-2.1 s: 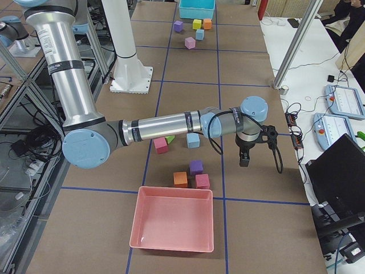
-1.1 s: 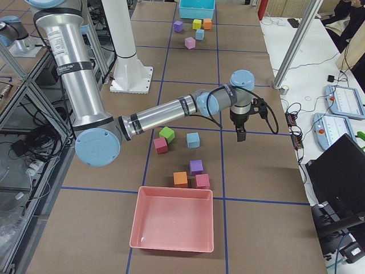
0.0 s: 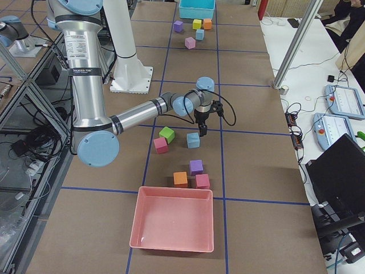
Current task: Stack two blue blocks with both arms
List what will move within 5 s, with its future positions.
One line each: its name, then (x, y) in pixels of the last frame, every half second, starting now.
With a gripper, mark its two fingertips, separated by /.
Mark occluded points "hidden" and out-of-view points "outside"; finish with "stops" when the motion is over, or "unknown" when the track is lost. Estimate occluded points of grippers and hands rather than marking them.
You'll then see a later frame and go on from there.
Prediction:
light blue block: (193, 140) (193, 140) (193, 140) (193, 140) (194, 136) (198, 124) (199, 108) (199, 86) (196, 79) (193, 77) (193, 77)
robot's left gripper: outside outside outside outside outside outside (215, 2)/(214, 6) (213, 17)/(212, 21) (208, 27)/(208, 31) (203, 31)/(204, 36) (201, 29)/(200, 33)
robot's right gripper: (197, 123)/(201, 136) (195, 131)/(199, 143) (194, 133)/(199, 145) (192, 133)/(197, 145) (192, 136)/(196, 143) (195, 127)/(198, 134) (203, 98)/(205, 105) (200, 80)/(201, 87) (197, 75)/(197, 81) (194, 73)/(195, 78) (193, 74)/(193, 79)

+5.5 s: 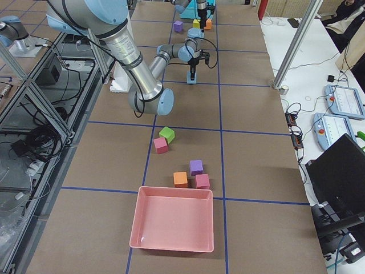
light blue block: (200, 35) (200, 35) (200, 35) (200, 35) (200, 35) (200, 35) (200, 35) (200, 35) (201, 35) (205, 35) (203, 42)
robot's left gripper: (203, 28)/(201, 33) (203, 27)/(201, 33) (203, 28)/(201, 33) (202, 28)/(200, 33) (202, 29)/(199, 34) (201, 30)/(198, 36) (201, 33)/(199, 38) (201, 34)/(199, 38) (201, 36)/(200, 39) (206, 36)/(205, 39) (209, 34)/(208, 38)
robot's right gripper: (193, 75)/(193, 80) (193, 76)/(193, 81) (194, 73)/(193, 82) (199, 73)/(199, 82) (217, 75)/(218, 85) (236, 87)/(238, 99) (248, 99)/(253, 113) (256, 117)/(263, 133) (259, 142)/(267, 160) (257, 158)/(265, 177) (256, 161)/(264, 181)

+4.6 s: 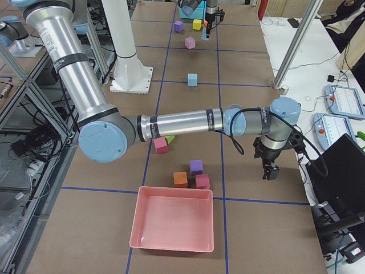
light blue block: (205, 35) (203, 43) (201, 51) (198, 60) (195, 69) (194, 70) stops
robot's left gripper: (207, 35)/(205, 39) (209, 34)/(208, 38) (204, 48)/(204, 53) (199, 63)/(199, 68) (196, 69)/(196, 74) (195, 71)/(195, 75) (195, 72)/(195, 77) (195, 72)/(195, 77) (194, 70)/(194, 77) (194, 66)/(194, 74) (208, 41)/(208, 47)

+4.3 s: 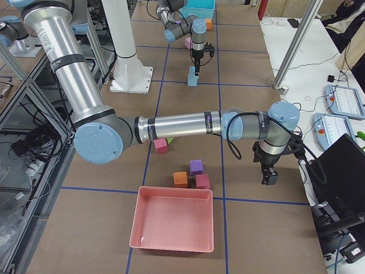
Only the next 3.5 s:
robot's left gripper: (194, 69)/(194, 77) (199, 56)/(198, 63) (222, 18)/(221, 24) outside outside outside stops
robot's right gripper: (256, 162)/(264, 183) (256, 162)/(264, 182) (257, 161)/(264, 181) (256, 160)/(264, 179) (256, 158)/(264, 177) (258, 155)/(266, 175) stops

